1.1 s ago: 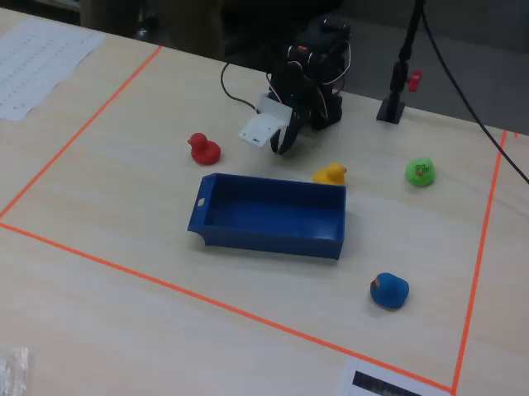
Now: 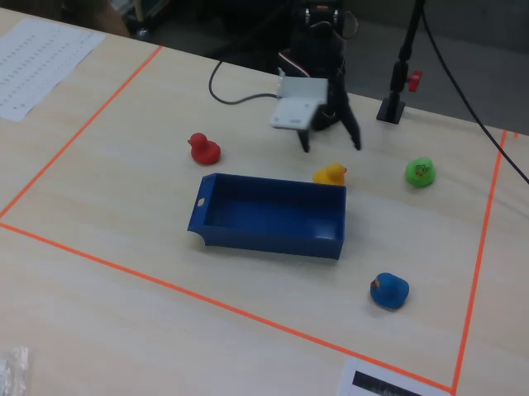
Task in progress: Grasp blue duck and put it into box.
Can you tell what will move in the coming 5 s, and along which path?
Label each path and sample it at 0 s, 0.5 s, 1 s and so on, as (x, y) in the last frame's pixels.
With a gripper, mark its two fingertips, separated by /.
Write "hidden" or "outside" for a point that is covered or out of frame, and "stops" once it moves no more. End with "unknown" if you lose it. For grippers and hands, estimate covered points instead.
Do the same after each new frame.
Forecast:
blue rubber duck: (389, 290) (389, 290) (389, 290) (389, 290) (389, 290) (389, 290) (387, 290) (383, 290) (386, 284) (365, 249) (322, 205)
gripper: (311, 155)/(355, 159) (362, 218)/(407, 217) (344, 240)/(389, 237) (369, 259)/(412, 253) (370, 278)/(412, 272) (369, 289)/(411, 283) (373, 292)/(384, 290) (372, 292)/(392, 289) (371, 289)/(380, 288) (367, 249)/(375, 248) (281, 195)/(287, 196)

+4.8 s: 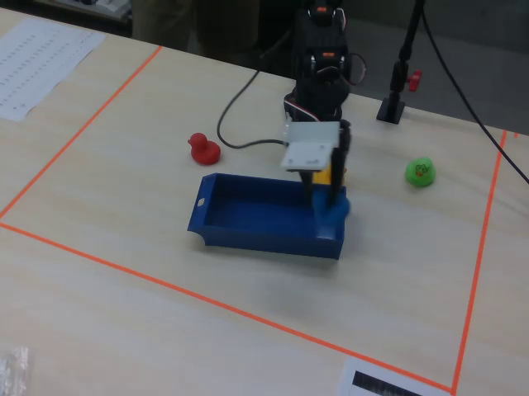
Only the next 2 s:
blue rubber duck: (331, 205) (309, 204) (291, 203) stops
gripper: (312, 205)/(319, 206) (275, 190)/(284, 192) (262, 139)/(271, 142) (275, 150)/(275, 150) (284, 157)/(286, 157)

